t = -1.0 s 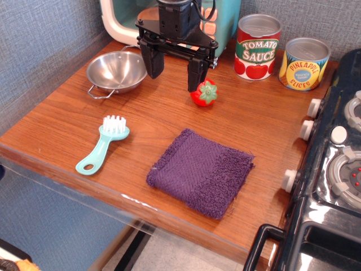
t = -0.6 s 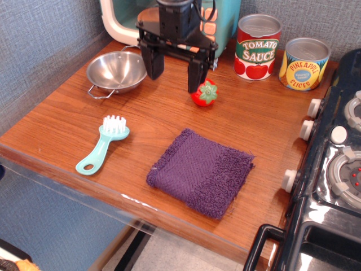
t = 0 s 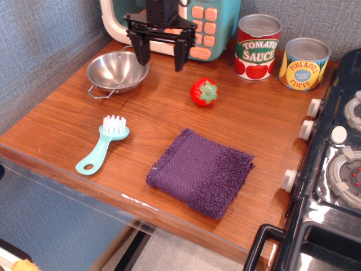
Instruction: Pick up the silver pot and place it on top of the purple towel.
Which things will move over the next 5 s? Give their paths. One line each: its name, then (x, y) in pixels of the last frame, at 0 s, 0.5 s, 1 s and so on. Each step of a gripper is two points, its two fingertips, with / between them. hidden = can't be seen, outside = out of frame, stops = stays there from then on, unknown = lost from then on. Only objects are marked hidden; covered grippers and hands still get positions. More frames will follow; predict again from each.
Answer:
silver pot: (117, 72) (117, 72) (117, 72) (115, 69) (129, 76) (150, 107) (160, 140) (166, 153) (169, 154) (177, 155) (182, 156)
black robot gripper: (143, 65)/(178, 71) (130, 69)/(163, 74) (133, 80)/(159, 84) (135, 76)/(148, 80) (142, 71)/(152, 73) (165, 105)/(174, 109) (175, 145)/(186, 151) (182, 161)/(192, 168) (190, 171)/(201, 178) (161, 122)/(192, 131) (138, 90)/(181, 100)

